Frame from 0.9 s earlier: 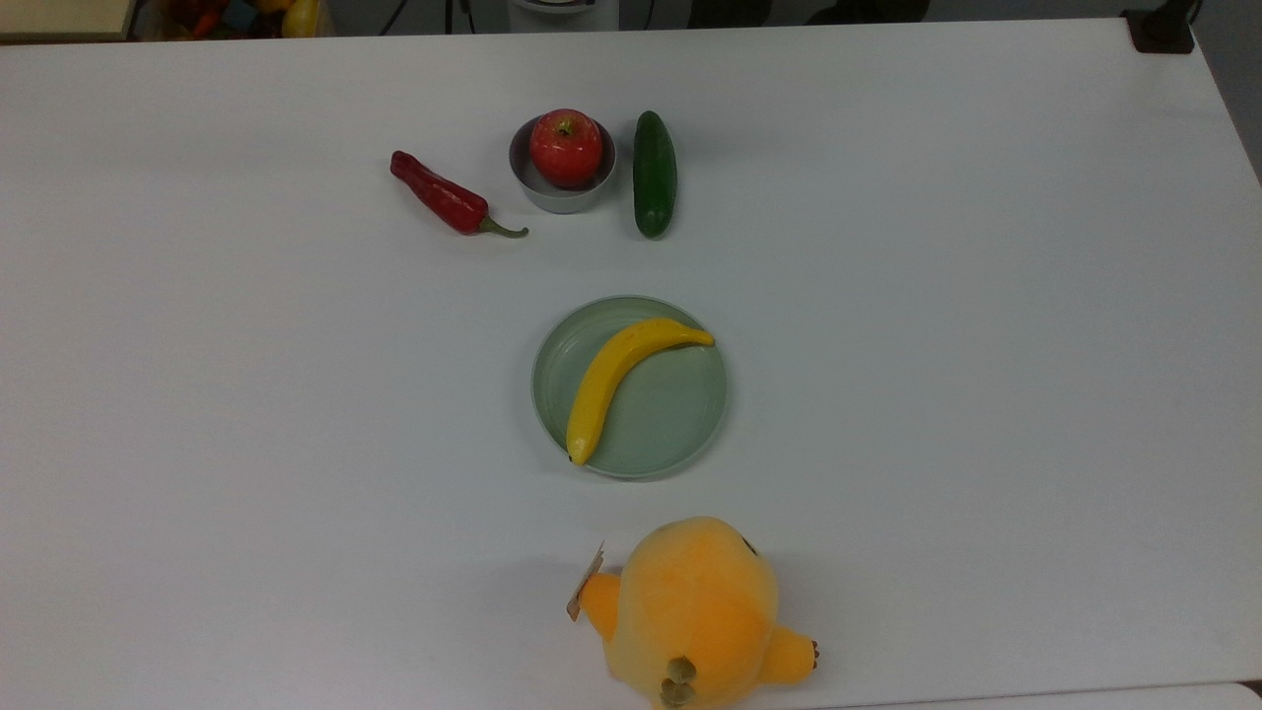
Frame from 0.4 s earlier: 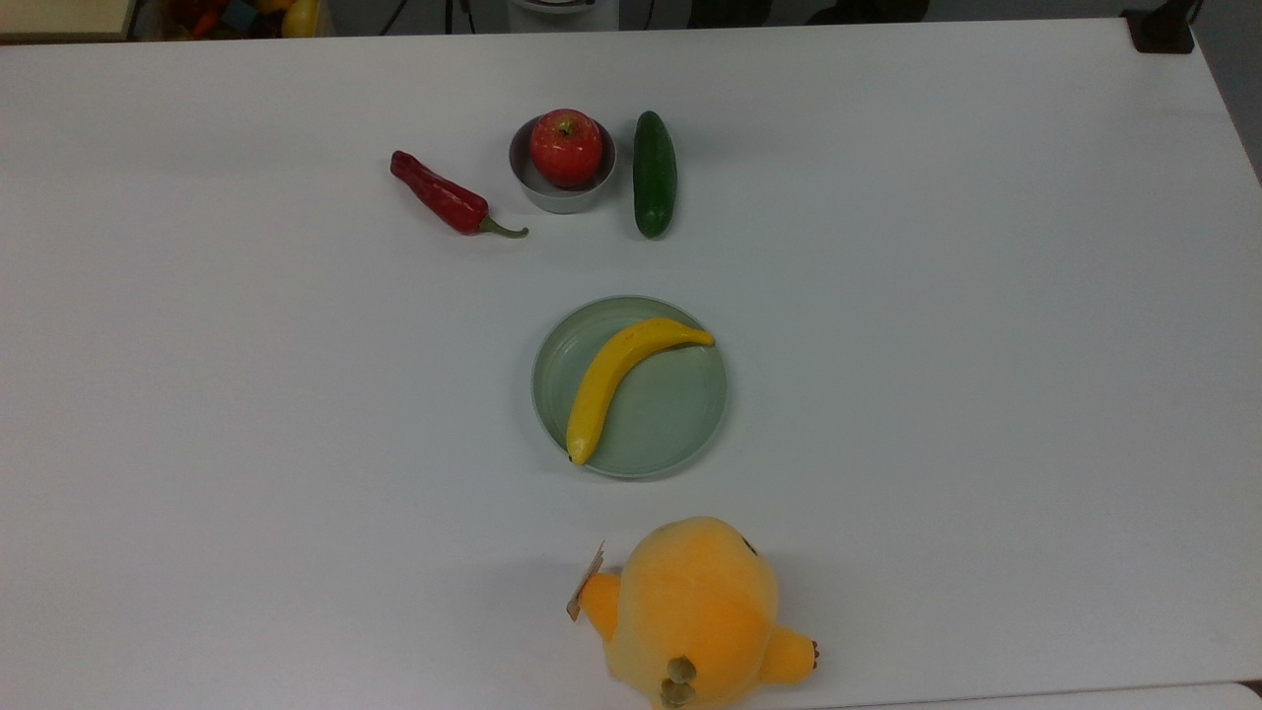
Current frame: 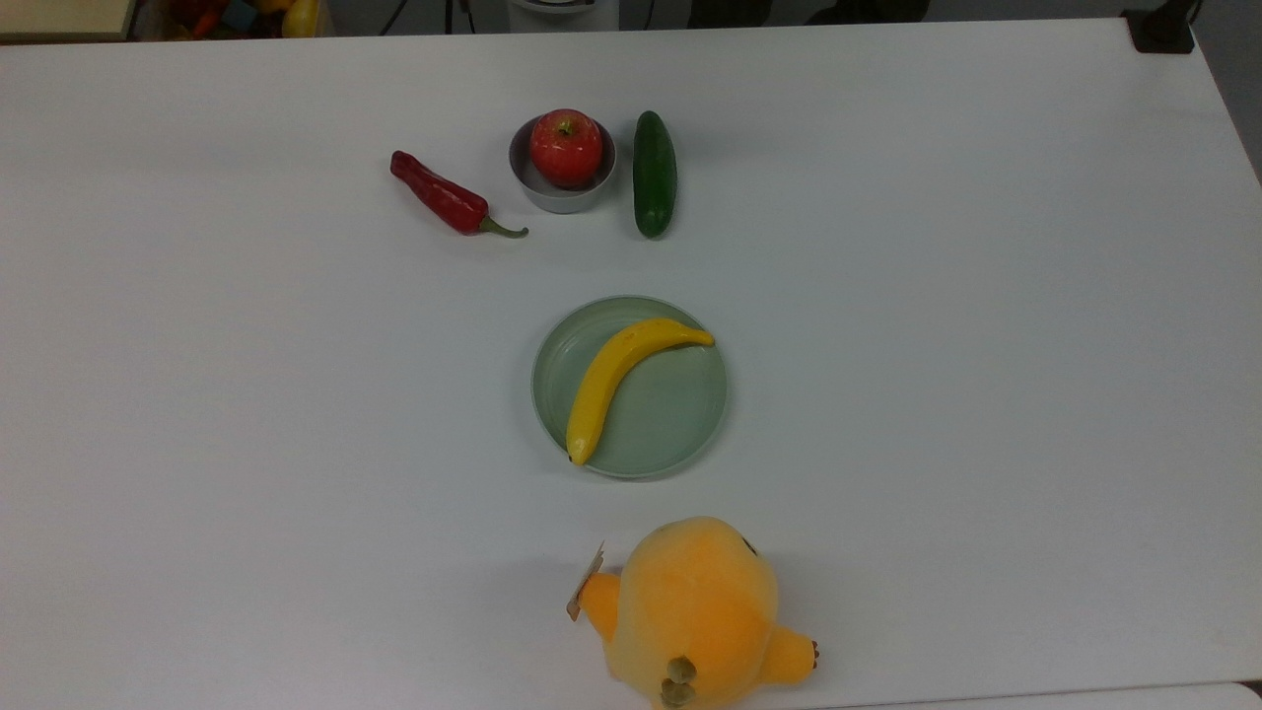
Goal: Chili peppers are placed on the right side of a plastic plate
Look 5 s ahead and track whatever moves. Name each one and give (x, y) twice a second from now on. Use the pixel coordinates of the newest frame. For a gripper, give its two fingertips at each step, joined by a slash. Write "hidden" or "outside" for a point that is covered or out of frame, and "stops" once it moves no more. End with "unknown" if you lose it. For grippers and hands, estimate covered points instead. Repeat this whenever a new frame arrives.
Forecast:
red chili pepper: (452, 201) (452, 201) (452, 201) (452, 201) (452, 201) (452, 201) (452, 201) (449, 209) (444, 209) (424, 208) (408, 275)
gripper: (471, 7)/outside (465, 13)/outside (404, 21)/outside (368, 57)/(454, 16) (367, 121)/(442, 80) (378, 181)/(449, 144) (395, 196)/(447, 169) (413, 193)/(436, 180) (407, 192)/(431, 180) (392, 183)/(420, 172) (384, 231)/(416, 226)

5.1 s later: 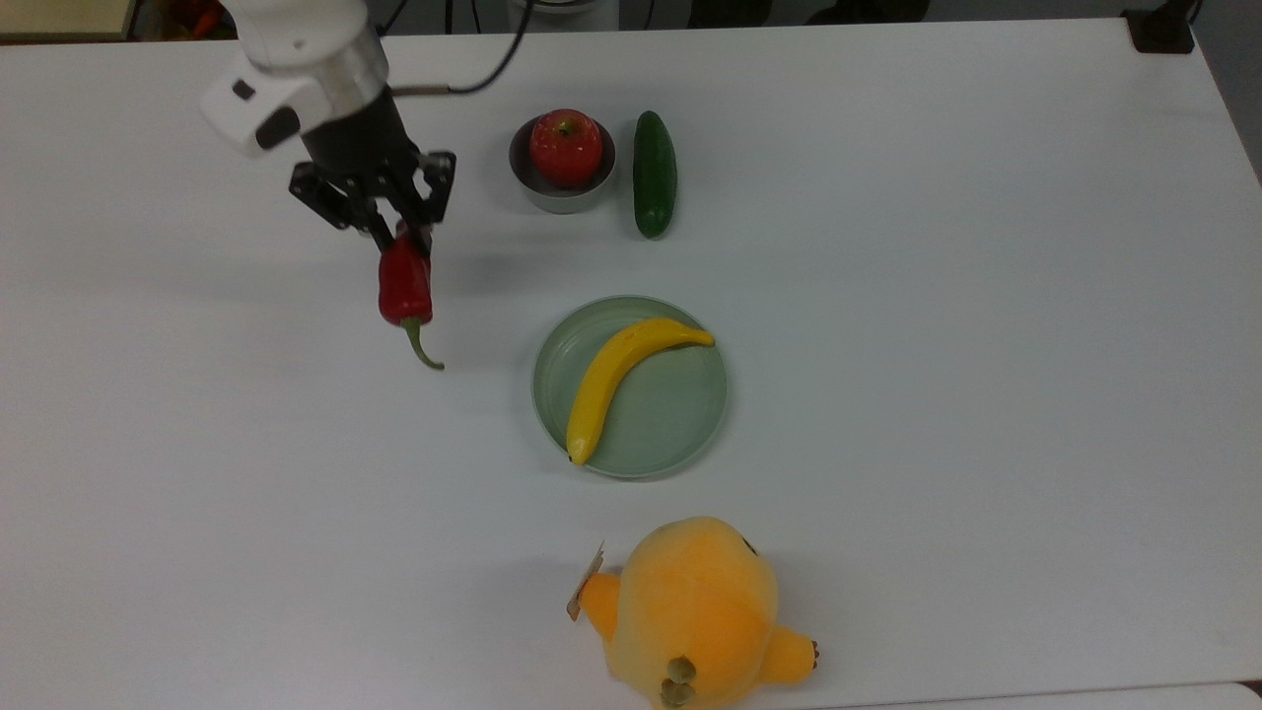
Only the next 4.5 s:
red chili pepper: (406, 290) (455, 384) (493, 413) stops
gripper: (392, 250)/(423, 248) (444, 349)/(473, 350) (486, 381)/(514, 381) (465, 380)/(530, 379) (410, 317)/(504, 315) (352, 124)/(452, 119) (360, 12)/(456, 31) outside outside (485, 25)/(597, 17)

